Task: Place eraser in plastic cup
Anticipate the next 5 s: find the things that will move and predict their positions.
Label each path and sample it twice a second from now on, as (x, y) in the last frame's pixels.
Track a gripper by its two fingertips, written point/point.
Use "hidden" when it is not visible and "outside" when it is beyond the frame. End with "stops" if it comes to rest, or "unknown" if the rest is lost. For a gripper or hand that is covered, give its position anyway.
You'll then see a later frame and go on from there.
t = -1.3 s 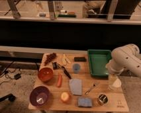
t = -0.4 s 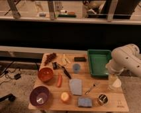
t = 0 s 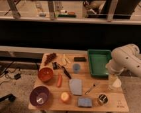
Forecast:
robot's right gripper: (110, 82)/(106, 66) (110, 82)/(106, 66) (110, 82)/(106, 66) (107, 79)/(103, 64) (103, 74)/(99, 59) (96, 68)/(92, 54) (88, 64)/(85, 51) (87, 62)/(84, 50) (87, 62)/(85, 49) (84, 60)/(82, 47) (83, 59)/(81, 48)

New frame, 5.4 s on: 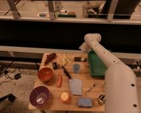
robot's right gripper: (81, 59)/(79, 48) (80, 61)/(78, 50) (80, 62)/(78, 51) (80, 62)/(78, 51) (78, 63)/(76, 52) (78, 62)/(77, 52) (79, 62)/(78, 51) (80, 62)/(79, 52) (79, 63)/(78, 53) (79, 62)/(78, 56) (79, 60)/(78, 58)

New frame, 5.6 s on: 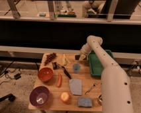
black rectangular eraser: (81, 58) (80, 58) (80, 60) (78, 61) (77, 63) (76, 64) (75, 65) (75, 65) (75, 66) (75, 66) (75, 64)
robot's right gripper: (79, 56)/(79, 54) (78, 57)/(78, 55) (78, 59)/(77, 57) (76, 59)/(76, 57) (75, 61)/(75, 59) (74, 63)/(74, 60) (73, 63)/(72, 61) (73, 63)/(72, 61) (73, 64)/(72, 62) (73, 64)/(72, 61) (74, 68)/(71, 57)

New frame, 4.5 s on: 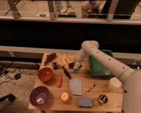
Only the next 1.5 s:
robot's right gripper: (73, 64)/(72, 61) (74, 68)/(71, 57) stops

